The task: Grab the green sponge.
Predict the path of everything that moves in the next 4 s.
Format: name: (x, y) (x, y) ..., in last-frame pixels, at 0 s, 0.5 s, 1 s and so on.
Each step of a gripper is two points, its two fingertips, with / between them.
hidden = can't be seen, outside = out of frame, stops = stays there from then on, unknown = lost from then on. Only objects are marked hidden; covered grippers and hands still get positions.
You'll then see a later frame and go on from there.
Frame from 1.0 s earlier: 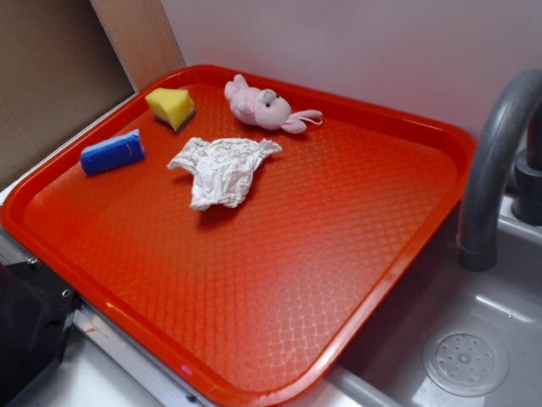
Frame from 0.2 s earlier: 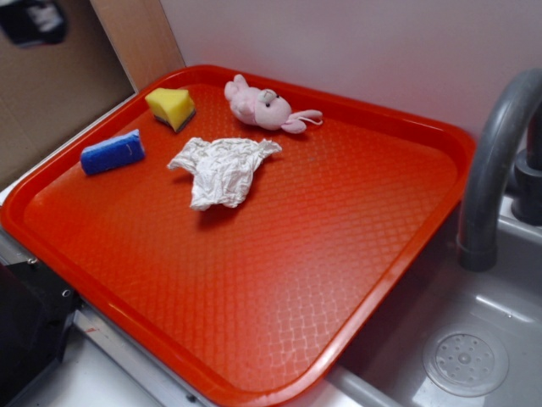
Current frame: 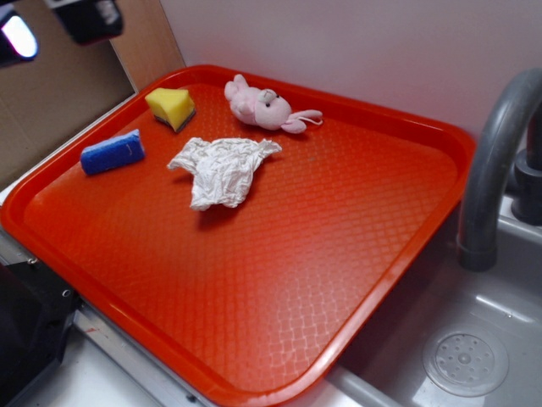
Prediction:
yellow and green sponge: (172, 109) (172, 109) (172, 109) (172, 109) (172, 109) (173, 109) (173, 110) (171, 70) (168, 2)
robot's right gripper: (27, 28)/(96, 9) (123, 56)/(184, 23) (128, 55)/(166, 16) (130, 67)/(163, 32) (147, 90)/(179, 57) (145, 106)/(179, 75) (159, 108)/(185, 86) (156, 64)/(189, 47) outside

